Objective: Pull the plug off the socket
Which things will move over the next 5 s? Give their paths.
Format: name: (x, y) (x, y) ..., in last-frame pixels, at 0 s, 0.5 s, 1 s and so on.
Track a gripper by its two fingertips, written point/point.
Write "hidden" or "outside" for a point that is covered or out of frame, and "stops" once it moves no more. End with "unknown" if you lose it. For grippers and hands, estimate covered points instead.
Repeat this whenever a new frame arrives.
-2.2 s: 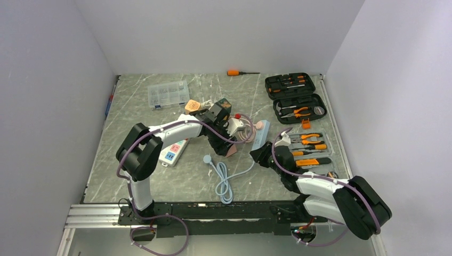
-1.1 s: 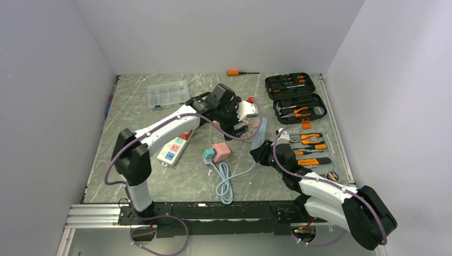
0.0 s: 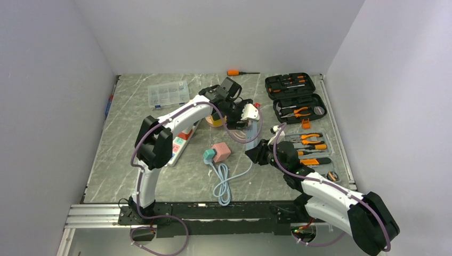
pink coiled cable with plug: (241, 132) (241, 132) (240, 132) (238, 134) (238, 134) (237, 134) (235, 134) (234, 134) (233, 133) (232, 131) (231, 129)
robot's left gripper: (246, 116)/(243, 130) (243, 125)/(242, 128) (242, 125)/(241, 129) (240, 127)/(239, 130) (241, 127)/(240, 130) (240, 127)/(239, 130) (236, 126)/(233, 133) (239, 124)/(235, 133) (237, 131)/(236, 133) (234, 132)/(232, 134) (234, 130)/(233, 132)
robot's right gripper: (246, 152)/(250, 151) (248, 151)/(252, 150) (246, 141)/(256, 141) (243, 135)/(248, 134) (248, 134)/(252, 134) (247, 135)/(251, 134) (244, 135)/(248, 134) stops

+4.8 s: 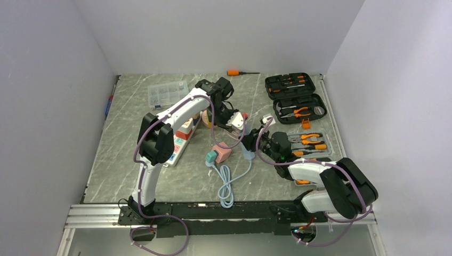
pink cube socket: (222, 151) (222, 151) (223, 151) (223, 151) (222, 151) (222, 151) (222, 151) hidden hidden (231, 146) (233, 145)
teal plug adapter: (211, 156) (212, 156) (214, 158) (215, 158) (215, 158) (215, 158) (216, 159) (219, 164) (222, 165) (223, 158) (227, 152)
light blue power strip: (248, 141) (248, 139) (265, 136) (266, 142) (264, 145) stops
light blue coiled cable with plug: (225, 183) (227, 183) (237, 178) (234, 182) stops
pink coiled cable with plug: (231, 129) (231, 128) (228, 139) (234, 124) (240, 122) stops
robot's left gripper: (233, 131)/(232, 133) (235, 128)/(233, 130) (227, 139)/(225, 141) (235, 126)/(235, 128) (240, 116)/(240, 126) (232, 113)/(234, 130) (196, 103)/(205, 119) (182, 129)/(191, 143) (180, 131)/(190, 146) (180, 133)/(189, 148) (179, 134)/(187, 150)
robot's right gripper: (240, 136)/(244, 134) (242, 133)/(246, 132) (265, 131)/(270, 132) (261, 135)/(266, 136) (256, 142)/(269, 147) (252, 140)/(267, 142) (233, 139)/(248, 137) (208, 156)/(225, 149) (212, 153)/(229, 144) (221, 151)/(237, 144) (229, 144)/(244, 140)

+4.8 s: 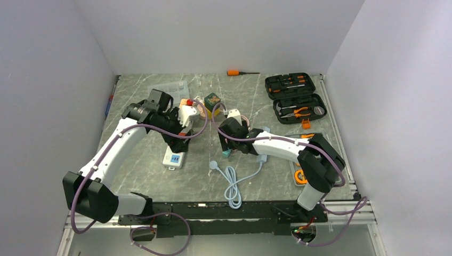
pink cube socket: (232, 145) (236, 144) (239, 142) (243, 148) (245, 151) (242, 153) (238, 157) (235, 157) (232, 156) (230, 154) (231, 152)
teal plug adapter: (227, 153) (229, 151) (232, 149) (234, 155) (235, 158) (231, 155) (227, 150) (225, 149) (224, 148) (223, 146) (224, 143)
robot's left gripper: (179, 134)/(188, 150) (179, 135)/(187, 152) (179, 137)/(187, 153) (180, 137)/(187, 153) (180, 138)/(187, 155) (180, 138)/(187, 155) (180, 139)/(187, 156) (182, 140)/(188, 158) (180, 133)/(186, 153) (183, 121)/(187, 144) (183, 129)/(186, 152)
robot's right gripper: (225, 144)/(241, 139) (226, 135)/(242, 131) (232, 134)/(244, 132) (237, 146)/(254, 146) (251, 145)/(255, 146) (245, 155)/(248, 155) (235, 148)/(253, 145) (232, 160)/(249, 149) (229, 162)/(242, 153) (225, 162)/(239, 153) (228, 159)/(238, 152)

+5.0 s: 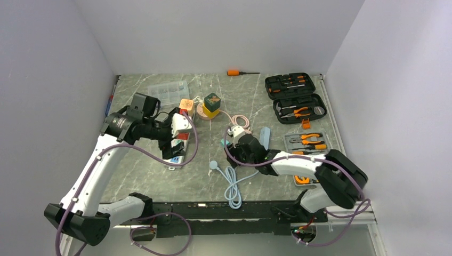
pink cube socket: (231, 151) (221, 139) (211, 159) (211, 158) (215, 158) (224, 156) (239, 153) hidden (263, 157) (266, 157) (264, 161)
teal plug adapter: (225, 143) (210, 132) (200, 157) (199, 156) hidden hidden hidden hidden hidden (215, 149) hidden
light blue power strip: (263, 145) (263, 145) (263, 145) (263, 145) (263, 145) (263, 145) (263, 145) (266, 144) (276, 141) stops
light blue coiled cable with plug: (232, 184) (232, 184) (232, 184) (232, 184) (232, 184) (232, 184) (232, 184) (234, 183) (246, 181) (260, 181) (262, 185)
robot's left gripper: (184, 131)/(186, 154) (192, 137)/(189, 162) (200, 141)/(195, 166) (203, 151)/(199, 166) (203, 152)/(201, 158) (198, 146)/(196, 153) (189, 136)/(189, 142) (206, 145)/(206, 151) (210, 148)/(209, 153) (219, 149)/(219, 154) (239, 135)/(239, 139)
robot's right gripper: (228, 158)/(238, 151) (215, 149)/(223, 136) (207, 168)/(211, 151) (206, 168)/(210, 152) (208, 165)/(213, 149) (225, 166)/(231, 152) (237, 161)/(247, 152) (250, 167)/(263, 166) (260, 152)/(273, 155) (256, 160)/(269, 161) (259, 158)/(279, 164)

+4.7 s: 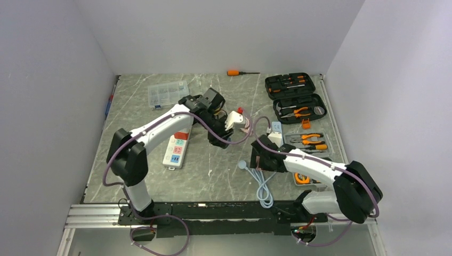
pink coiled cable with plug: (241, 123) (241, 123) (241, 123) (241, 123) (241, 123) (241, 123) hidden hidden hidden (245, 134) (245, 134)
white power strip with cube adapters: (180, 141) (180, 141) (180, 141) (180, 141) (180, 141) (175, 142) (163, 147) (157, 152) stops
round pink socket with yellow and green cubes: (210, 108) (210, 108) (210, 108) (210, 108) (210, 108) (209, 108) (207, 112) (207, 122) (208, 126) stops
robot's left gripper: (226, 143)/(226, 148) (243, 140)/(244, 144) (256, 141)/(258, 148) (232, 110)/(239, 124) (189, 99)/(200, 113) (180, 104)/(191, 116) (171, 117)/(182, 129) (166, 126)/(177, 138) (168, 122)/(178, 134) (185, 97)/(193, 113) (190, 112)/(193, 128)
robot's right gripper: (255, 164)/(275, 167) (263, 152)/(280, 159) (272, 153)/(278, 156) (266, 148)/(278, 151) (242, 133)/(260, 132) (231, 122)/(247, 117) (221, 117)/(233, 113) (226, 130)/(234, 128) (224, 132)/(239, 131) (223, 122)/(237, 123) (226, 121)/(239, 123)

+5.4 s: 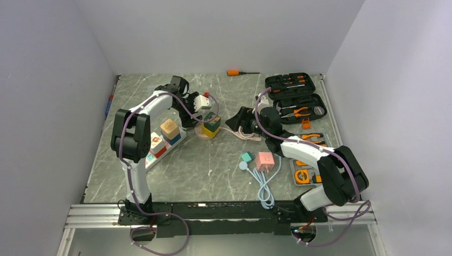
pink coiled cable with plug: (245, 134) (245, 134) hidden hidden (251, 128) (250, 125) (248, 122) (246, 117) (244, 115) (241, 111) (237, 108)
round pink socket with yellow and green cubes: (209, 127) (209, 127) (214, 132) (215, 136) (214, 134) (215, 134) (215, 132) (217, 131) (218, 130) (216, 127) (215, 126)
robot's left gripper: (193, 111)/(195, 127) (195, 122)/(195, 124) (198, 130)/(198, 131) (197, 138)/(197, 138) (197, 138)/(197, 138) (197, 138)/(197, 139) (199, 140)/(199, 140) (202, 142)/(202, 142) stops
robot's right gripper: (226, 122)/(238, 123) (227, 122)/(237, 124) (220, 142)/(229, 143) (216, 139)/(227, 142) (213, 137)/(225, 140) (204, 142)/(218, 148) (209, 137)/(219, 145) (213, 137)/(220, 145) (215, 139)/(219, 144) (214, 137)/(219, 141) (213, 132)/(218, 138)

